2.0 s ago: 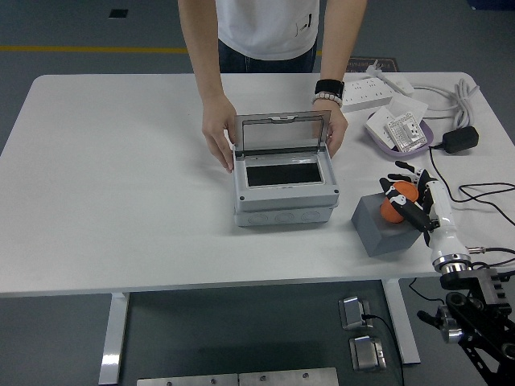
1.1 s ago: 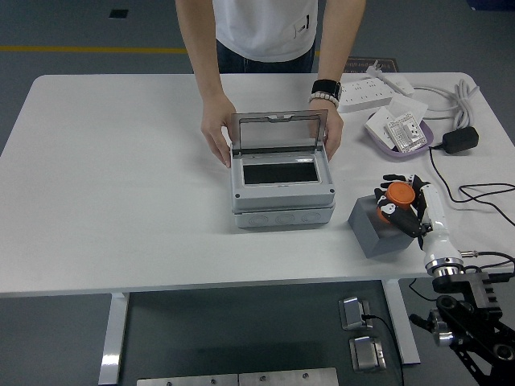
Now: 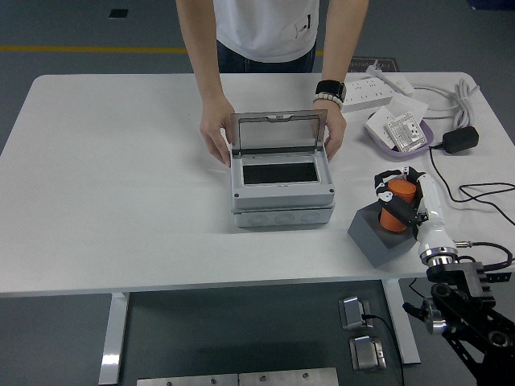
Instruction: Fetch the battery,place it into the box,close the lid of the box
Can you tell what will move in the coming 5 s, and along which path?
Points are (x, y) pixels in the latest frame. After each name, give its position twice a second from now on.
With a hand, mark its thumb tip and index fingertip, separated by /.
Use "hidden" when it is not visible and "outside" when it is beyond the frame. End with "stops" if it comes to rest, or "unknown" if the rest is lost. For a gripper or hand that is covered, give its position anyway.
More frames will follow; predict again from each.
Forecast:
orange cylindrical battery: (398, 205) (394, 194) (396, 173) (375, 160) (331, 162) (300, 161) (286, 159) (288, 152) (285, 158) (288, 165) (295, 178)
white and black robot hand: (381, 186)/(377, 182) (376, 175)/(372, 170) (371, 159)/(367, 155) (345, 158)/(341, 153) (301, 162)/(299, 157) (271, 169)/(269, 163) (258, 170)/(256, 163) (261, 162)/(258, 156) (257, 170)/(255, 163) (256, 169)/(253, 159) (250, 162)/(246, 146)
human hand on the left: (231, 143)/(229, 164) (234, 143)/(232, 165) (237, 146)/(233, 167) (196, 105)/(196, 118) (193, 39)/(186, 42) (201, 39)/(198, 41) (200, 47)/(197, 51) stops
human hand on the right: (315, 137)/(326, 158) (317, 138)/(327, 157) (317, 139)/(329, 159) (293, 122)/(303, 133) (265, 120)/(268, 146) (264, 111)/(269, 142) (262, 101)/(271, 134) (260, 105)/(269, 135) (264, 107)/(270, 126) stops

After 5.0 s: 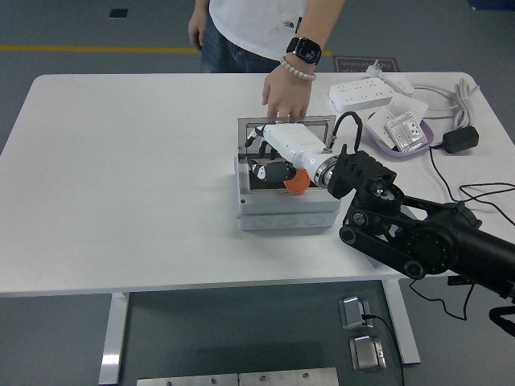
orange cylindrical battery: (295, 178) (295, 178) (295, 178) (295, 178) (295, 178) (295, 178) (295, 178) (289, 180) (274, 185) (268, 187) (268, 187)
white and black robot hand: (250, 162)/(246, 146) (269, 122)/(265, 111) (291, 84)/(288, 75) (325, 43)/(323, 39) (339, 68)/(338, 63) (361, 107)/(361, 105) (347, 113)/(349, 109) (345, 106)/(349, 101) (352, 79)/(354, 70) (348, 62)/(352, 52) (330, 69)/(336, 61)
human hand on the left: (202, 45)/(200, 51) (201, 45)/(200, 51) (202, 45)/(200, 51) (202, 45)/(200, 51) (202, 45)/(200, 51) (202, 45)/(200, 51) (234, 88)/(237, 97) (288, 153)/(301, 165) outside outside outside

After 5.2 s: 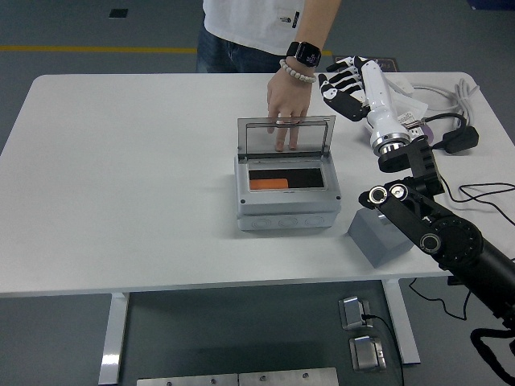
transparent box lid: (286, 138) (286, 138) (286, 138) (286, 138) (286, 138) (286, 138) (286, 138) (286, 142) (287, 149) (291, 172) (293, 186)
white and black robot hand: (321, 77)/(327, 69) (309, 99)/(312, 92) (306, 113)/(308, 106) (309, 119)/(310, 113) (318, 101)/(320, 96) (318, 92)/(319, 89) (308, 103)/(309, 99) (302, 124)/(301, 120) (299, 142)/(298, 137) (292, 158)/(292, 153) (296, 160)/(298, 154)
human hand on the right: (270, 112)/(270, 133) (270, 112)/(270, 133) (270, 112)/(270, 133) (270, 112)/(270, 133) (270, 112)/(270, 133) (270, 112)/(270, 133) (270, 112)/(270, 133) (270, 112)/(270, 132) (270, 112)/(270, 131) (270, 112)/(270, 131) (265, 122)/(266, 143)

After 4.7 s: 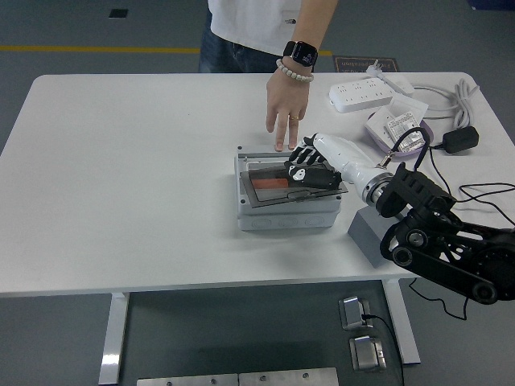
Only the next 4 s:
transparent box lid: (293, 186) (293, 186) (290, 178) (288, 173) stops
white and black robot hand: (288, 165)/(290, 159) (302, 156)/(303, 151) (326, 148)/(327, 146) (391, 108)/(385, 97) (449, 86)/(437, 66) (468, 107)/(451, 86) (479, 119)/(459, 97) (470, 118)/(448, 99) (493, 107)/(460, 84)
human hand on the right: (270, 112)/(270, 131) (263, 128)/(264, 152) (265, 137)/(265, 161) (269, 127)/(270, 150) (269, 118)/(272, 140) (269, 116)/(273, 138) (270, 115)/(274, 138) (271, 114)/(274, 136) (268, 120)/(272, 134)

